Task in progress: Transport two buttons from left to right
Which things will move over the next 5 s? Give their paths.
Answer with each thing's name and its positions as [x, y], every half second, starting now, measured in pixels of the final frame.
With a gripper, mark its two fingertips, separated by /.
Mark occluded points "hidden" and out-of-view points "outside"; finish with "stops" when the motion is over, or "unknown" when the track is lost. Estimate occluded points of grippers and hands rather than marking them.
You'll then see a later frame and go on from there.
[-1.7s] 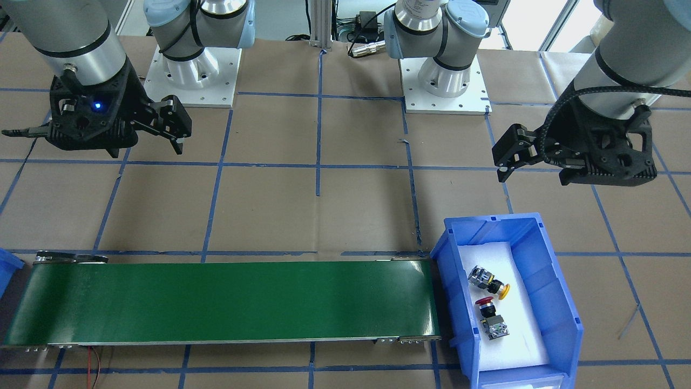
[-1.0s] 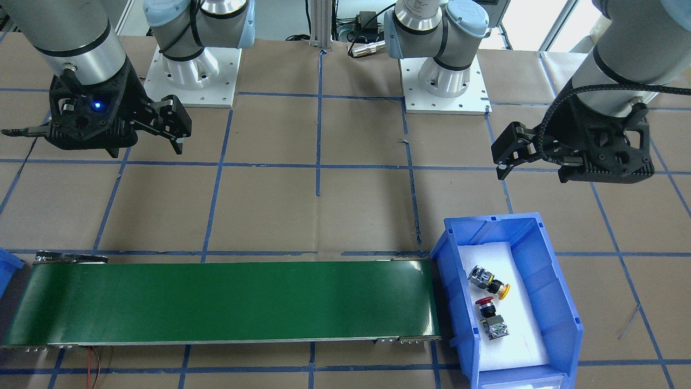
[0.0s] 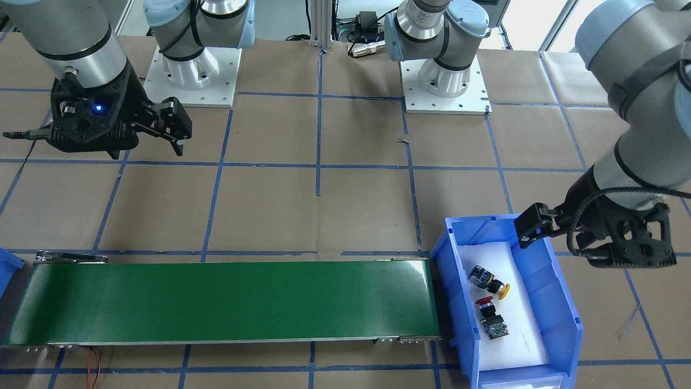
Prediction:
red-capped push button: [491, 318] [491, 318] [491, 318] [491, 318] [491, 318] [494, 313] [504, 296] [514, 279] [478, 258] [413, 264] [379, 281]
robot's left gripper: [575, 242]/[522, 242] [565, 289]/[515, 290] [542, 315]/[499, 316] [522, 318]/[487, 319] [515, 319]/[480, 321] [510, 319]/[478, 320] [508, 320]/[490, 321] [523, 288]/[502, 289] [492, 255]/[469, 257] [420, 262]/[397, 264] [378, 290]/[356, 292]

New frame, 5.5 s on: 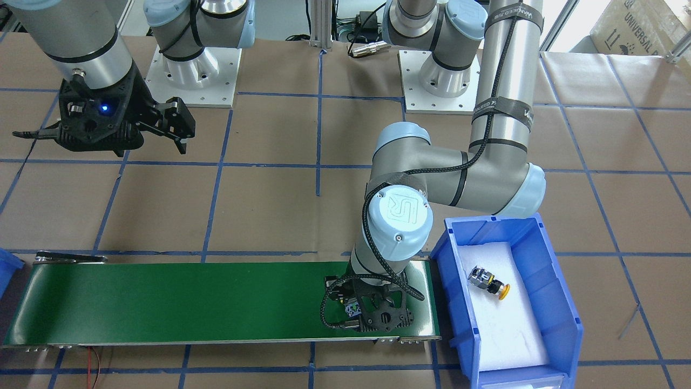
red-capped push button: [349, 298] [345, 297] [340, 296] [334, 297] [327, 297] [321, 297] [314, 297] [308, 297] [302, 297] [296, 297] [289, 297]
robot's left gripper: [369, 296]/[347, 299] [406, 295]/[360, 302] [518, 290]/[471, 295] [564, 286]/[515, 282] [562, 283]/[511, 273] [555, 286]/[509, 258] [549, 286]/[512, 248] [537, 285]/[508, 246] [521, 279]/[500, 239] [510, 281]/[492, 241] [502, 287]/[488, 248]
robot's right gripper: [182, 151]/[126, 154] [182, 151]/[126, 154] [183, 151]/[126, 153] [183, 151]/[126, 153] [183, 151]/[126, 153] [183, 151]/[126, 153] [182, 151]/[126, 154] [182, 151]/[125, 153] [184, 151]/[127, 154] [191, 160]/[136, 161] [201, 211]/[147, 212]

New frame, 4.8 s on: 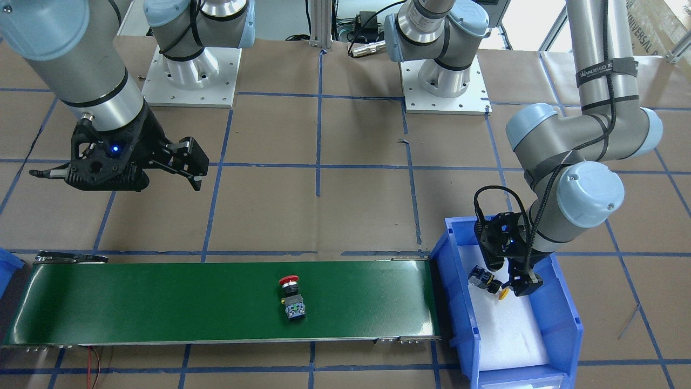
red-capped push button: [292, 297] [285, 298] [279, 298] [274, 298] [269, 298] [265, 298] hidden [247, 297] hidden hidden hidden
robot's left gripper: [505, 285]/[490, 245] [500, 291]/[486, 251] [500, 295]/[486, 255] [500, 300]/[485, 260] [499, 302]/[484, 262] [496, 301]/[483, 262] [493, 301]/[479, 261] [492, 301]/[479, 262] [487, 298]/[478, 270] [485, 294]/[481, 280] [493, 294]/[488, 280]
robot's right gripper: [197, 188]/[144, 189] [215, 255]/[161, 258] [238, 299]/[185, 305] [267, 302]/[217, 309] [282, 313]/[234, 319] [283, 319]/[237, 325] [270, 321]/[250, 324] [246, 323]/[246, 323] [242, 317]/[224, 320] [266, 305]/[220, 312] [265, 297]/[224, 308]

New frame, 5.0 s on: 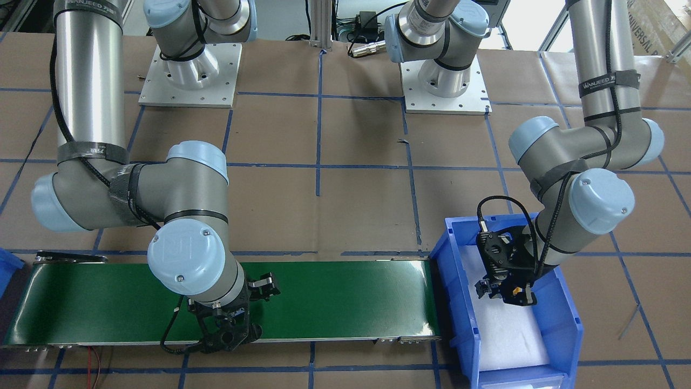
red-capped push button: hidden hidden [224, 297] [219, 297] [213, 297] [208, 297] [203, 297] [172, 292] [128, 285] [84, 278] hidden
yellow-capped push button: [498, 287] [503, 269] [506, 252] [473, 252] [439, 252] [420, 257] [410, 267] [404, 275] [398, 283] [393, 291] [388, 293]
robot's left gripper: [492, 295]/[487, 280] [504, 280]/[497, 265] [511, 258]/[499, 245] [487, 247]/[471, 236] [449, 252]/[432, 244] [415, 264]/[399, 257] [412, 268]/[397, 262] [410, 282]/[394, 277] [410, 286]/[394, 281] [409, 291]/[393, 286] [421, 295]/[384, 283]
robot's right gripper: [266, 297]/[224, 308] [248, 303]/[228, 309] [212, 311]/[212, 312] [216, 302]/[197, 308] [231, 295]/[185, 311] [230, 300]/[186, 315] [227, 303]/[188, 317] [217, 306]/[190, 316] [195, 311]/[174, 319] [124, 303]/[101, 310] [13, 273]/outside

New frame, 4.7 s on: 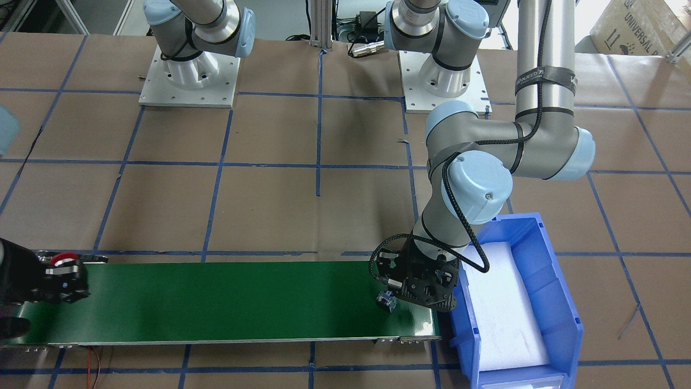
yellow-capped push button: [391, 294] [386, 293] [382, 292] [376, 292] [370, 292] [363, 292] [357, 292] [350, 292] [344, 292] [338, 292] [331, 292]
robot's left gripper: [410, 293]/[392, 287] [428, 292]/[383, 278] [444, 253]/[394, 238] [474, 192]/[420, 179] [491, 167]/[437, 155] [489, 154]/[435, 144] [499, 145]/[445, 139] stops
robot's right gripper: [81, 292]/[57, 298] outside outside outside outside outside outside outside outside outside outside

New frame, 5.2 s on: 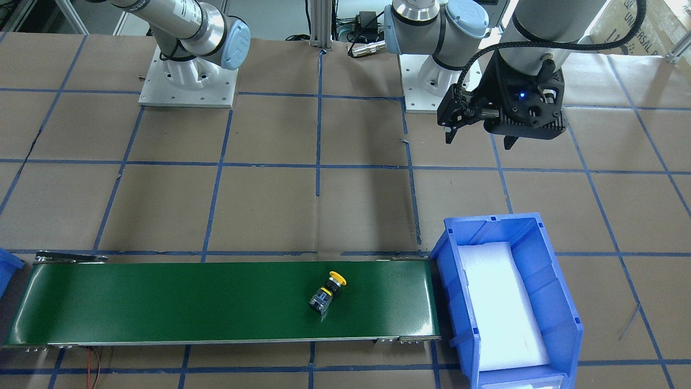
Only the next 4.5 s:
yellow-capped push button: [327, 292] [320, 292] [314, 292] [308, 293] [301, 293] [295, 293] [288, 294] [281, 294] [275, 294] [268, 294]
robot's left gripper: [503, 147]/[449, 141] [501, 148]/[449, 142] [501, 148]/[448, 142] [501, 148]/[448, 143] [500, 149]/[447, 144] [496, 156]/[444, 150] [494, 157]/[442, 151] stops
robot's right gripper: outside [14, 276]/outside [94, 279]/[38, 294] [154, 282]/[103, 279] [189, 298]/[143, 280] [214, 312]/[169, 291] [228, 322]/[184, 300] [244, 327]/[201, 306] [250, 324]/[208, 305] [259, 321]/[217, 302]

